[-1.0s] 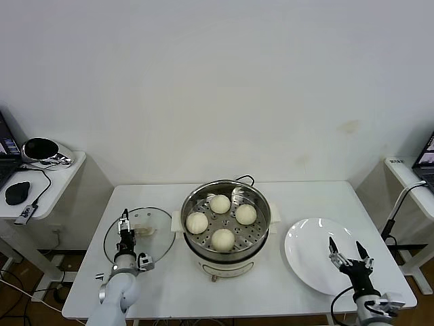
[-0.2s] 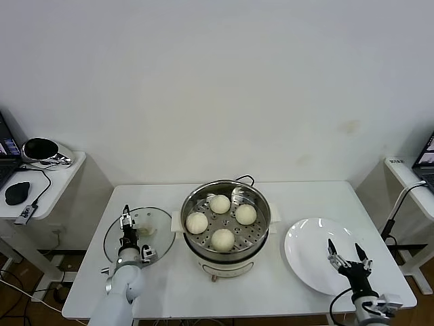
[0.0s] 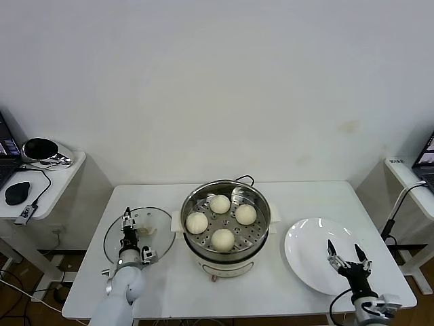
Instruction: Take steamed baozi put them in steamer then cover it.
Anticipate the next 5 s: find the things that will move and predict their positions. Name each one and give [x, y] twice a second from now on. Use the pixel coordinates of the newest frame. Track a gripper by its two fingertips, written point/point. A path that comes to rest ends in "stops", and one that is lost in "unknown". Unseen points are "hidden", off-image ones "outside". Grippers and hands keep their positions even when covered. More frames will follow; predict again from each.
glass lid with cream handle: [140, 236] [140, 236] [132, 237] [141, 228] [150, 218] [159, 209] [200, 206] [225, 205] [226, 210] [226, 215] [225, 215]
left gripper: [128, 207]/[132, 228] [132, 215]/[134, 229] [124, 217]/[126, 229] [132, 205]/[134, 218] [139, 193]/[142, 207] [146, 181]/[149, 196] [190, 176]/[191, 192] [217, 175]/[218, 191] [218, 180]/[219, 195] [219, 185]/[220, 200] [219, 185]/[220, 201]
right gripper: [329, 239]/[355, 244] [330, 240]/[356, 244] [330, 238]/[356, 242] [325, 242]/[352, 247] [321, 246]/[348, 252] [317, 251]/[344, 256] [318, 254]/[345, 260] [318, 256]/[344, 262] stops

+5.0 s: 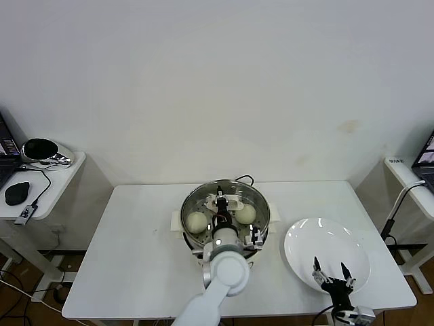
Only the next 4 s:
left gripper: [219, 185]/[220, 201] [220, 187]/[221, 202] [224, 185]/[225, 204] [225, 185]/[226, 209] [212, 186]/[217, 213] [164, 186]/[183, 207] [133, 210]/[161, 224] [127, 250]/[157, 258] [123, 283]/[154, 285]
right gripper: [315, 256]/[341, 262] [315, 256]/[340, 262] [314, 256]/[340, 262] [314, 257]/[340, 262] [312, 257]/[337, 262] [305, 258]/[332, 259] [301, 262]/[329, 260] [302, 268]/[330, 264] [302, 272]/[331, 267]

